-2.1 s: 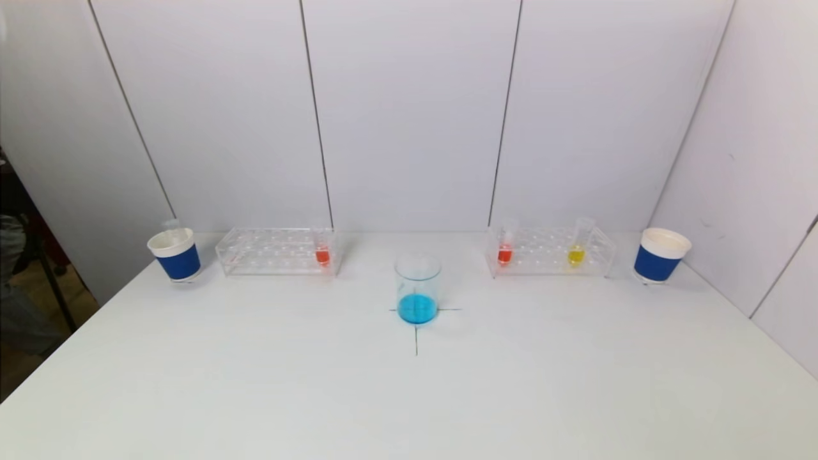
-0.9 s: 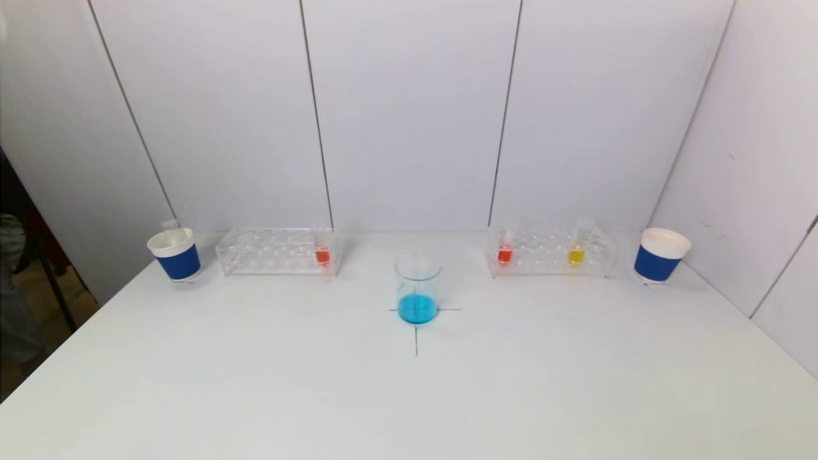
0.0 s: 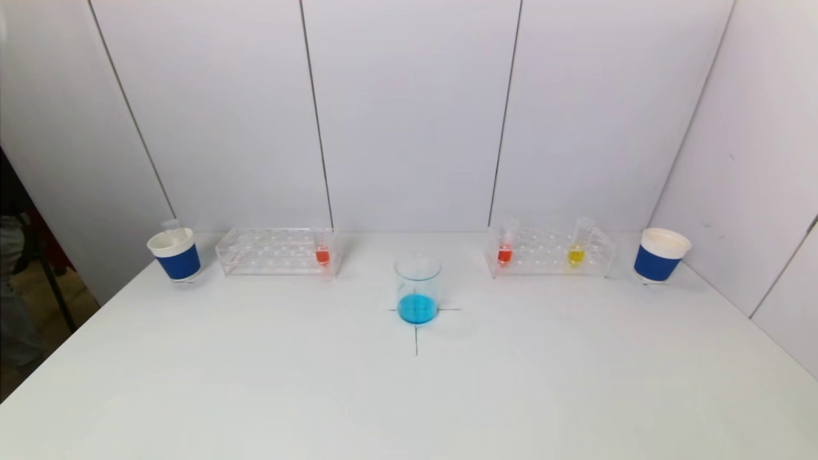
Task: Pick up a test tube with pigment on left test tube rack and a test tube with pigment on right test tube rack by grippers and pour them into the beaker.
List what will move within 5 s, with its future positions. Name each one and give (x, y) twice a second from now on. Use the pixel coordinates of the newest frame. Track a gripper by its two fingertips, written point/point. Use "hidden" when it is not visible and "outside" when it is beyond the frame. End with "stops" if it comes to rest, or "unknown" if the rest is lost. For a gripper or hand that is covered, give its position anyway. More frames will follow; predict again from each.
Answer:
robot's right gripper: outside outside (684, 152)/(772, 154) (577, 182)/(648, 182) (524, 213)/(585, 213) (505, 223)/(560, 223) (496, 224)/(548, 226) (492, 224)/(543, 226) stops

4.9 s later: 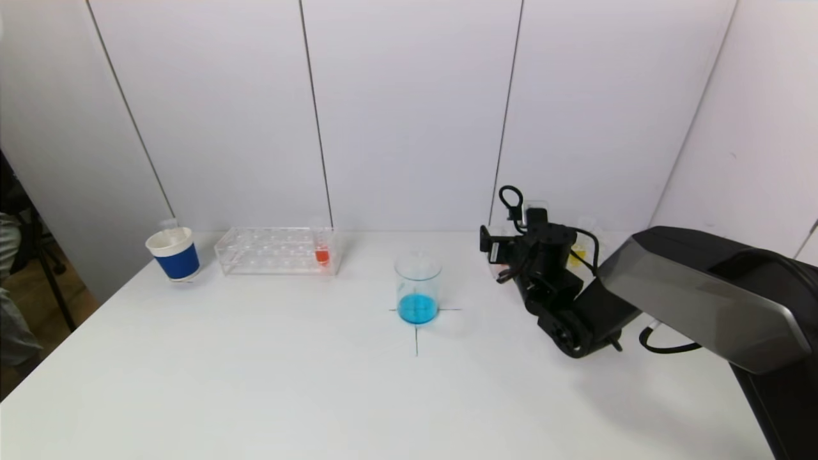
test tube with red liquid: (507, 243) (507, 243) (507, 243) (507, 243) (507, 243) (507, 243) (507, 243) (507, 242) (507, 239) (510, 227) (518, 199)
robot's right gripper: (489, 224)/(538, 227) (489, 223)/(538, 227) (488, 222)/(537, 226) (486, 220)/(534, 223) (486, 220)/(534, 223) (494, 220)/(529, 223) (506, 221)/(518, 222) (506, 221)/(518, 222) (506, 218)/(519, 219) (510, 202)/(524, 203) (518, 175)/(532, 175)

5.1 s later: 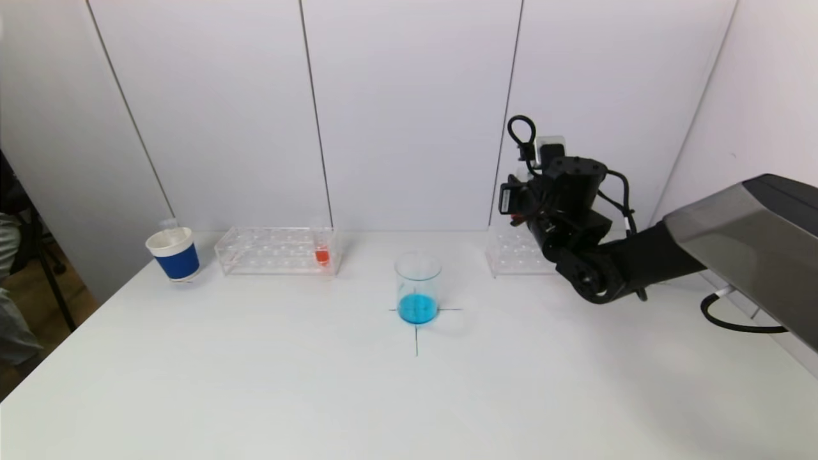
test tube with red liquid: (519, 195) (500, 171) (482, 150) (464, 157) (445, 163) (434, 173) (435, 192) (435, 210) (436, 218) stops
robot's right gripper: (519, 170)/(533, 170) (510, 129)/(525, 127) (463, 126)/(476, 120) (429, 139)/(440, 128) (416, 161)/(423, 146) (401, 173)/(407, 156) (403, 198)/(406, 182) (416, 213)/(417, 198) (417, 218)/(417, 203) (420, 220)/(418, 206) (424, 223)/(421, 210)

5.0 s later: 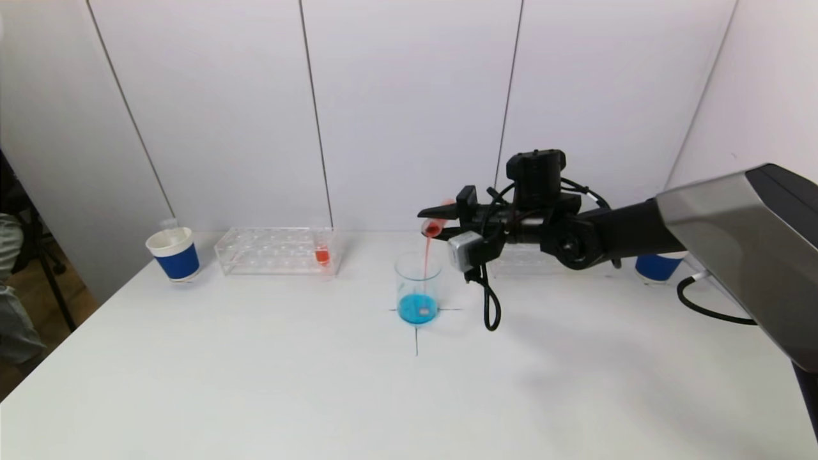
test tube with red liquid: (440, 218) (441, 218) (441, 215) (441, 211) (442, 205) (439, 202) (430, 194) (474, 156) (539, 107) (603, 58) (704, 61)
robot's right gripper: (424, 223)/(421, 210) (425, 224)/(422, 211) (428, 220)/(423, 207) (426, 217)/(421, 205) (429, 212)/(423, 200) (426, 209)/(419, 197) (410, 200)/(405, 186) (424, 145)/(427, 126) (477, 79)/(489, 64) (593, 24)/(611, 18) (700, 28)/(721, 26)

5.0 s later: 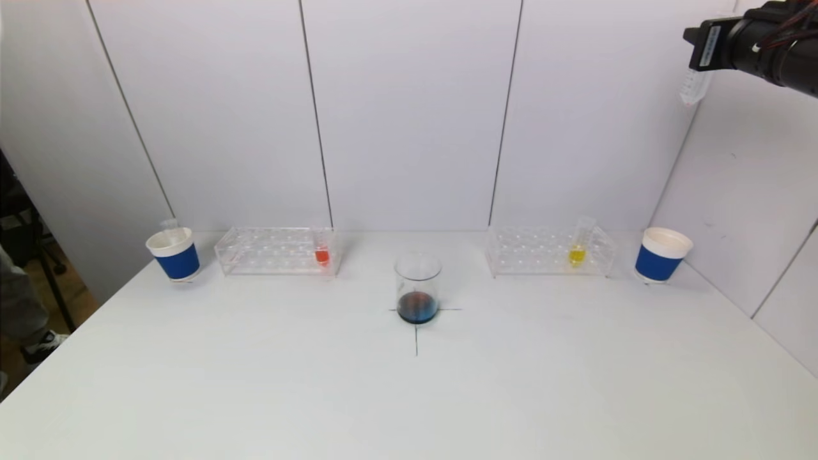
test tube with red liquid: (704, 61) (733, 100) (717, 143) (696, 182) (687, 206) (683, 214) (673, 221) (670, 227) (668, 232) stops
robot's right gripper: (700, 28)/(721, 26) (730, 68)/(751, 70) (716, 112)/(735, 114) (695, 151)/(712, 154) (688, 180)/(704, 182) (685, 184)/(701, 187) (676, 190)/(692, 192) (672, 197)/(687, 200) (670, 202)/(685, 205) (670, 204)/(684, 207) (664, 203)/(692, 208)

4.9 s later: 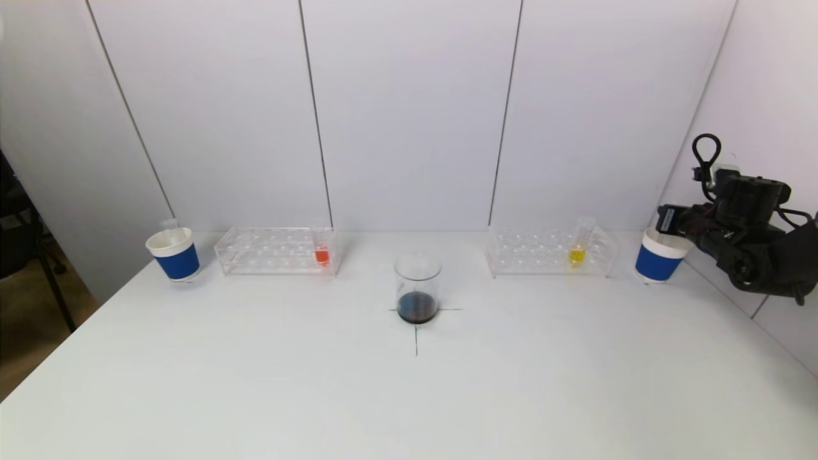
robot's right gripper: (666, 204)/(689, 208) (651, 200)/(706, 209) (659, 193)/(717, 202) (680, 179)/(752, 187) (760, 211)/outside outside outside outside outside outside outside

